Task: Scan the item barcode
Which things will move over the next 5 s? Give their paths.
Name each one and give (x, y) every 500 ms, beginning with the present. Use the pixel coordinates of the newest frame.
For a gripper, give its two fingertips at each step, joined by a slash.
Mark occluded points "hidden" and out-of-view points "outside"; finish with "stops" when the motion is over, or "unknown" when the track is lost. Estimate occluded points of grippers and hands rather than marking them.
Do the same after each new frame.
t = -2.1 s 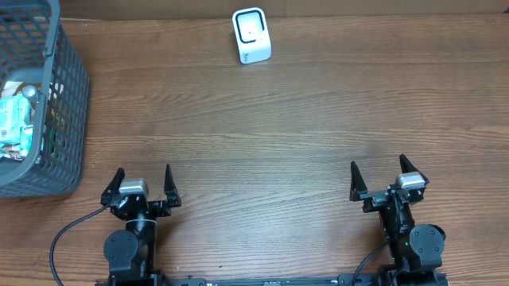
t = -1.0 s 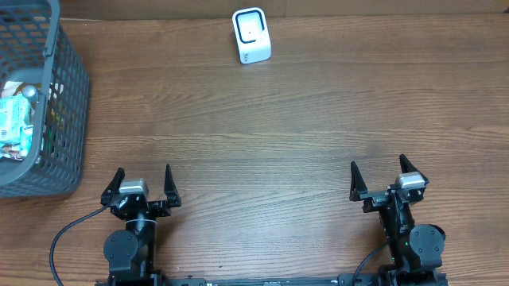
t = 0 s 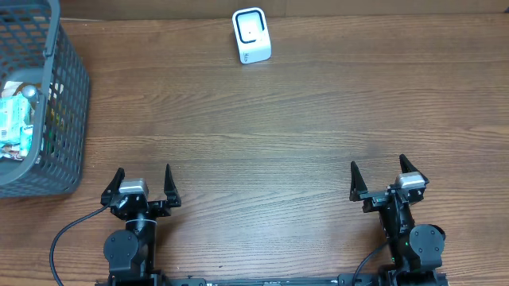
robot's left gripper: (124, 170)/(166, 166) (124, 170)/(166, 166) (124, 170)/(166, 166) (124, 170)/(166, 166) (119, 156)/(167, 157) (82, 159)/(149, 170) (94, 101)/(162, 129) (139, 89)/(185, 102) (143, 83)/(185, 88) (113, 85)/(161, 82) (104, 85)/(154, 81)

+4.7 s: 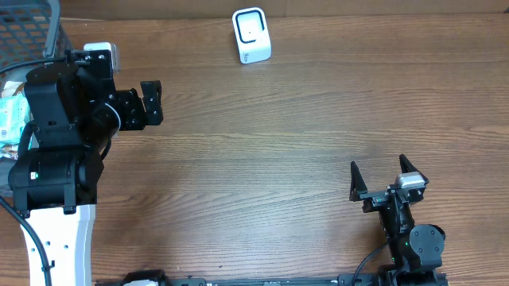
small yellow bottle with silver cap: hidden hidden (43, 108) (43, 108) (43, 108) (43, 108) (43, 108) (43, 108) (43, 108) (31, 92) (13, 44)
robot's left gripper: (109, 89)/(158, 85) (86, 68)/(138, 62) outside/(51, 21) outside/(30, 40) outside/(21, 74) (10, 95)/(46, 85) (30, 104)/(52, 96) (31, 104)/(52, 97) (36, 105)/(53, 99) (35, 100)/(46, 96) outside

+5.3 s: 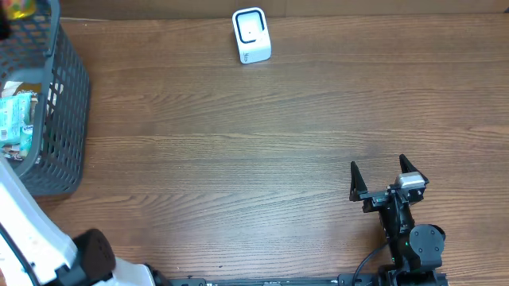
small yellow bottle with silver cap: (14, 3) (139, 19) (248, 52) (275, 79) (286, 94) (292, 102) (303, 108) (315, 116) (313, 124) hidden hidden
robot's left gripper: outside (117, 7)/(134, 5) (233, 42)/(248, 42) (273, 71)/(287, 71) (280, 84)/(293, 82) (284, 89)/(297, 87) (295, 98)/(307, 94) (303, 107)/(315, 103) (302, 115)/(313, 111) (315, 118)/(327, 114) (322, 116)/(334, 114)

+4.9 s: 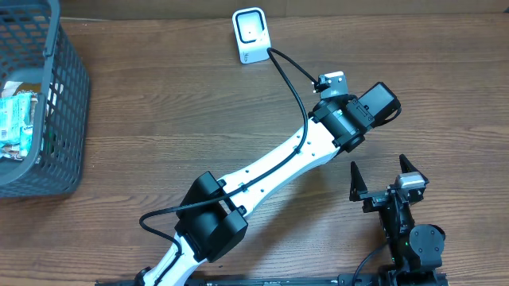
robot's left gripper: (322, 116)/(334, 114) (321, 119)/(333, 117) (320, 122)/(332, 120) (313, 125)/(336, 122) (305, 125)/(345, 122) (310, 114)/(351, 113) (310, 100)/(353, 100) (297, 76)/(345, 75) (278, 62)/(326, 64) (254, 60)/(300, 65) (245, 74)/(251, 75)

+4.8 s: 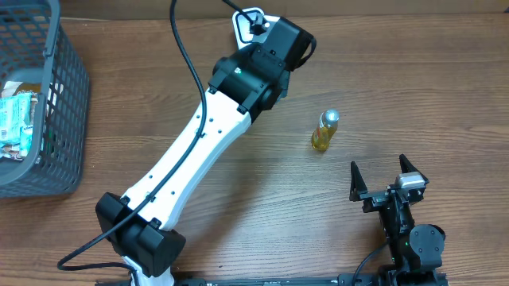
robot's left gripper: (246, 67)/(266, 70) (252, 85)/(257, 86) (237, 94)/(281, 101) (238, 95)/(281, 101) (238, 95)/(281, 101) (244, 95)/(276, 100) (200, 68)/(236, 73) (55, 28)/(106, 11) outside outside/(21, 105) (5, 146)/(42, 121)

